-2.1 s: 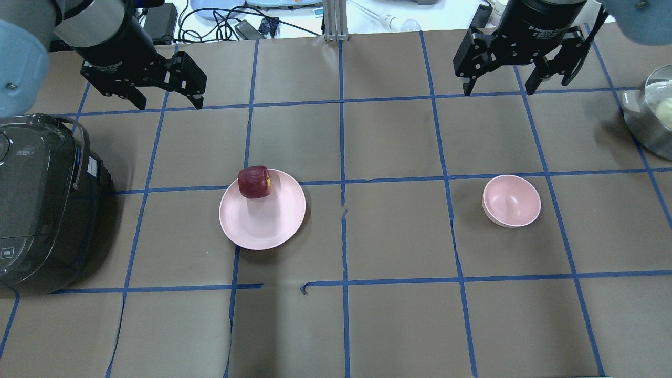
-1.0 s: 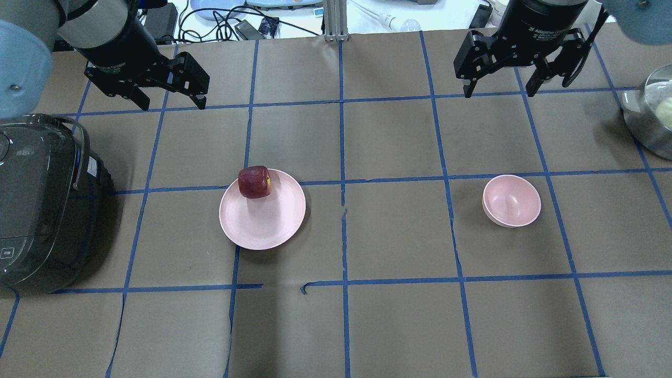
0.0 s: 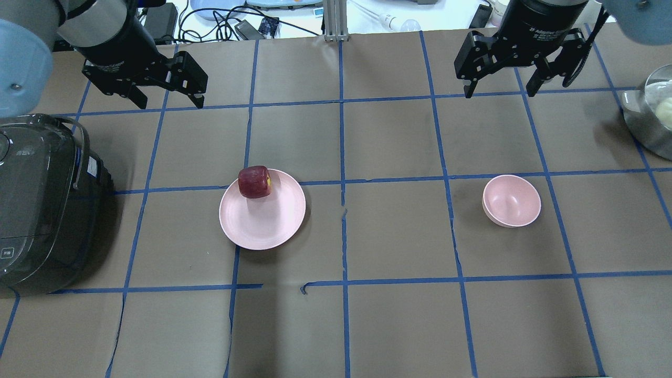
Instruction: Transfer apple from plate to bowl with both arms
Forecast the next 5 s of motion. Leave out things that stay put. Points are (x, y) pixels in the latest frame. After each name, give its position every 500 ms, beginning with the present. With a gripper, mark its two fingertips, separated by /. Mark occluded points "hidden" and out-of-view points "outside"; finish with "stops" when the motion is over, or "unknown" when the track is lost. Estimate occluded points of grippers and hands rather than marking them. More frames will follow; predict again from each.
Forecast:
red apple: (254, 182) (254, 182) (254, 182) (254, 182) (254, 182) (254, 182) (254, 182) (254, 182) (256, 178) (267, 175) (290, 178)
small pink bowl: (511, 201) (511, 201) (511, 201) (511, 201) (511, 201) (511, 201) (512, 201) (513, 201) (487, 189) (439, 183) (404, 195)
robot's left gripper: (148, 105)/(200, 104) (148, 106)/(200, 105) (151, 110)/(202, 108) (180, 128)/(226, 123) (210, 168)/(250, 163) (229, 180)/(265, 178) (235, 183)/(270, 180) (238, 185)/(272, 182) (244, 182)/(270, 181) (252, 173)/(280, 172) (278, 178)/(307, 178)
robot's right gripper: (469, 93)/(526, 92) (469, 93)/(527, 92) (470, 93)/(527, 92) (476, 93)/(534, 93) (526, 121)/(580, 120) (530, 165)/(573, 164) (525, 196)/(560, 195) (532, 203)/(542, 202) (521, 185)/(522, 185) (456, 184)/(458, 184) (427, 196)/(429, 196)

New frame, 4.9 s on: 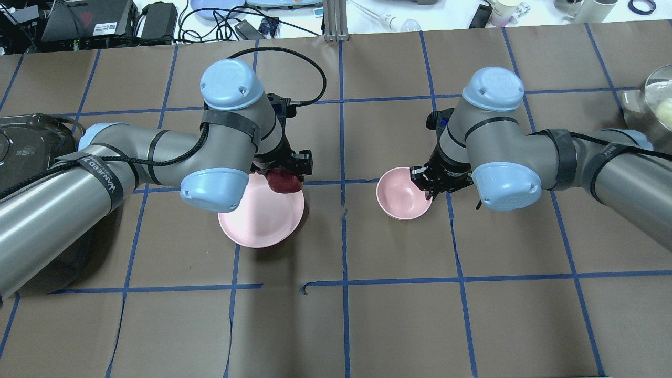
red apple: (285, 177) (305, 178) (328, 177) (364, 176) (394, 182) (403, 193) (401, 199) stops
robot's left gripper: (272, 177)/(301, 177) (290, 179)/(319, 176) (315, 180)/(344, 171) (351, 181)/(378, 165) (383, 187)/(408, 170) (389, 198)/(414, 183) (377, 194)/(413, 178) (339, 175)/(379, 163) (256, 153)/(299, 147) (176, 108)/(226, 105) (161, 101)/(213, 99)
robot's right gripper: (430, 194)/(431, 194) (420, 186)/(441, 187) (429, 147)/(473, 148) (441, 107)/(494, 108) (445, 98)/(500, 98) (445, 98)/(500, 99) stops

